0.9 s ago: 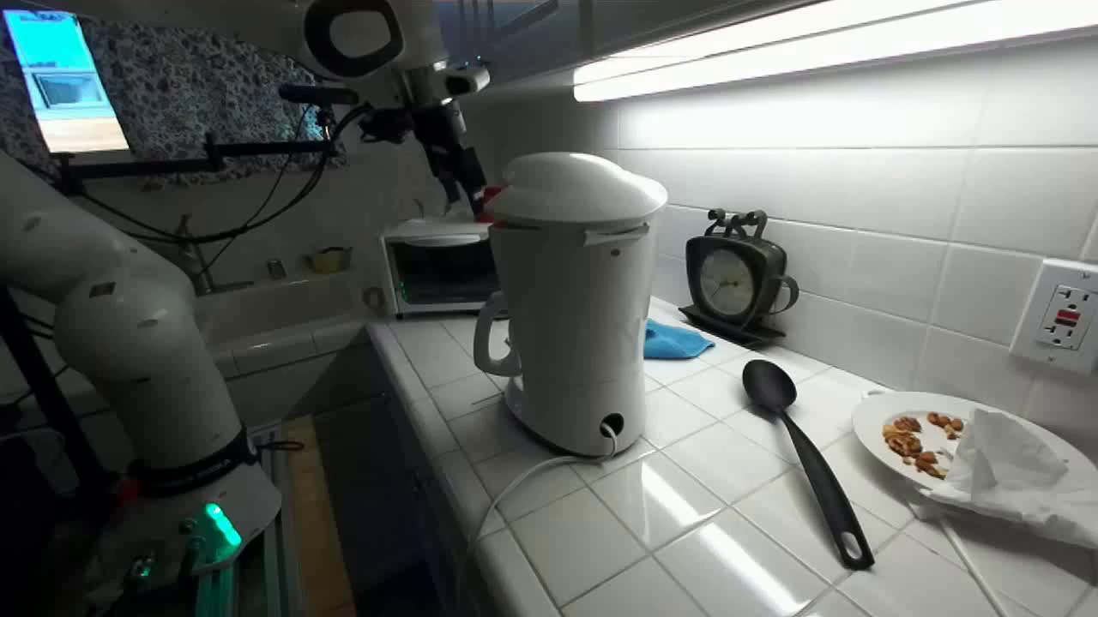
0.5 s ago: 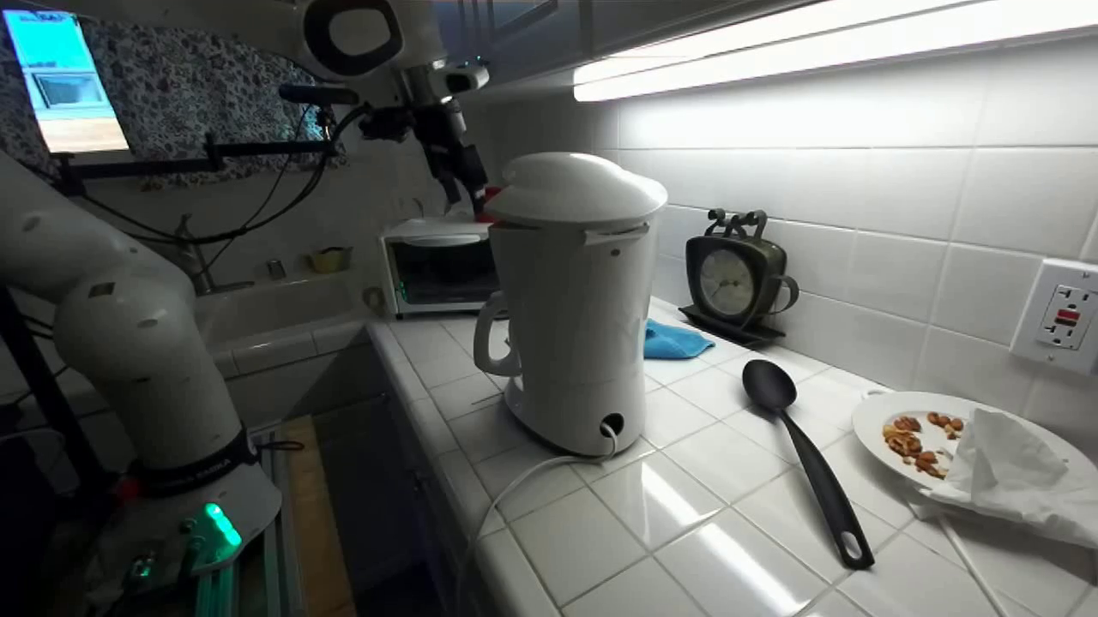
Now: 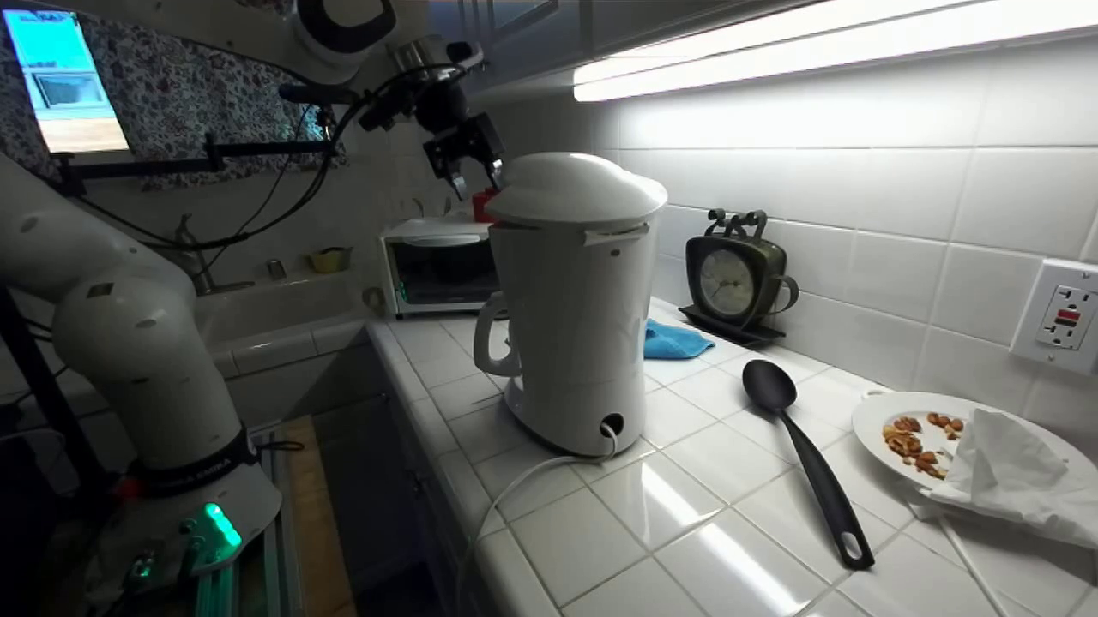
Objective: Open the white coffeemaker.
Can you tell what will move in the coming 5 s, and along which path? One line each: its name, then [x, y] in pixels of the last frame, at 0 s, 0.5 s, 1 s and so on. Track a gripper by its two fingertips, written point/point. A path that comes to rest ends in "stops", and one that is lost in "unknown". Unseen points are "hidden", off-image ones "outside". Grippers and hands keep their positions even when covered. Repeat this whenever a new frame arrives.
white coffeemaker lid: [575, 190] [575, 190] [575, 190] [575, 189] [576, 177] [577, 161] [581, 143] [585, 132] [592, 124] [602, 114] [638, 105]
gripper: [500, 187]/[469, 198] [515, 145]/[483, 180] [527, 124]/[502, 173] [535, 117]/[517, 173] [541, 104]/[525, 167] [533, 70]/[523, 140] [523, 17]/[521, 100] [550, 9]/[546, 81] [543, 2]/[545, 67] outside/[541, 40] outside/[538, 31]

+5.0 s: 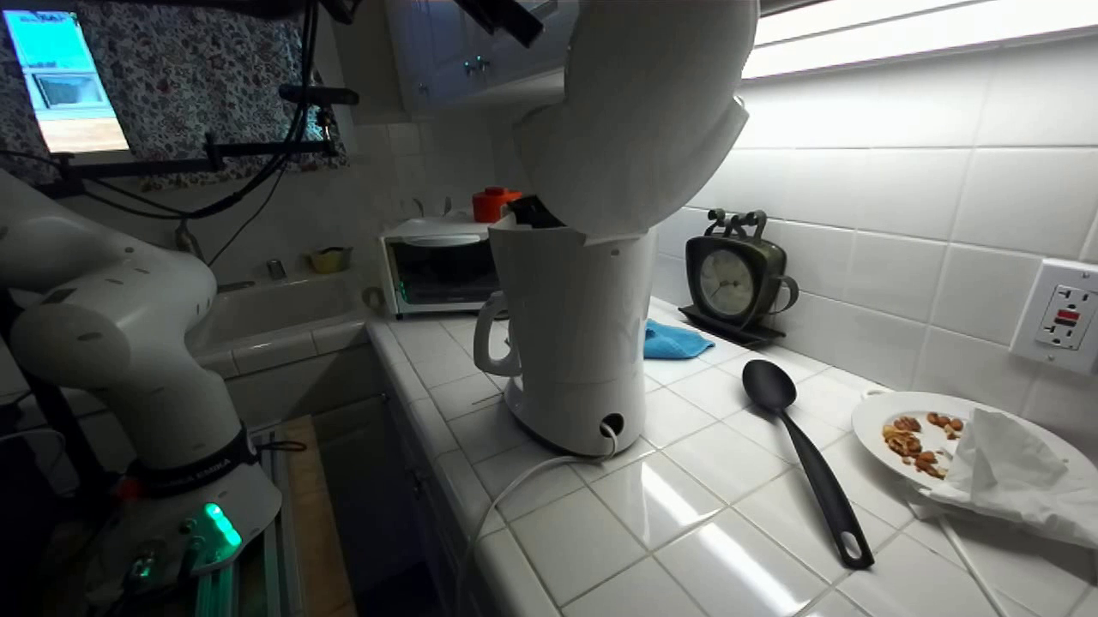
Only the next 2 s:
gripper: outside/[538, 31] outside/[534, 27] outside/[505, 27] [464, 38]/[449, 59] [449, 38]/[436, 65]

